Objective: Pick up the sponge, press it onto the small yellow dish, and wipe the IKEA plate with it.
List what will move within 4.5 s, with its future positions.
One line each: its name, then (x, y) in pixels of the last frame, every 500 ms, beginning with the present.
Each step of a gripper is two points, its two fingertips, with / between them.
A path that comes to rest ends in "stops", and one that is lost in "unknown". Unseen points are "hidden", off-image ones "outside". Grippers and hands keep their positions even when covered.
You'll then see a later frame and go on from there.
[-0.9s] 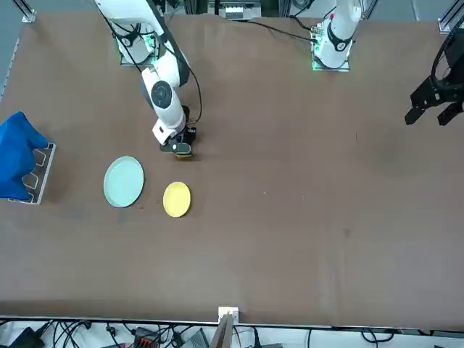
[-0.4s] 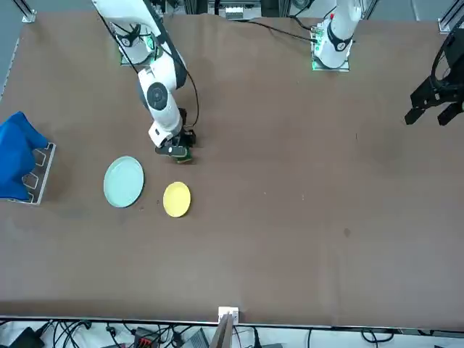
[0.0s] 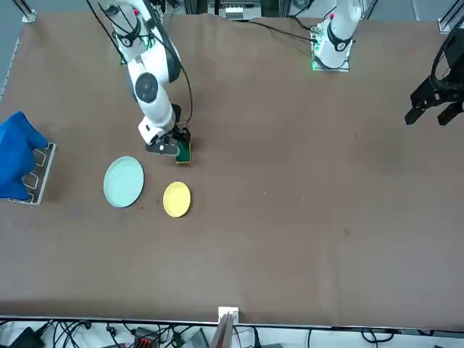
left gripper: (167, 144)/(188, 145) (148, 143)/(170, 146) (116, 141)/(140, 145) (84, 138)/(110, 144) (61, 134)/(89, 142) (43, 131)/(73, 140) (32, 129)/(62, 138) (24, 123)/(55, 132) (22, 122)/(52, 130) (10, 121)/(41, 130)

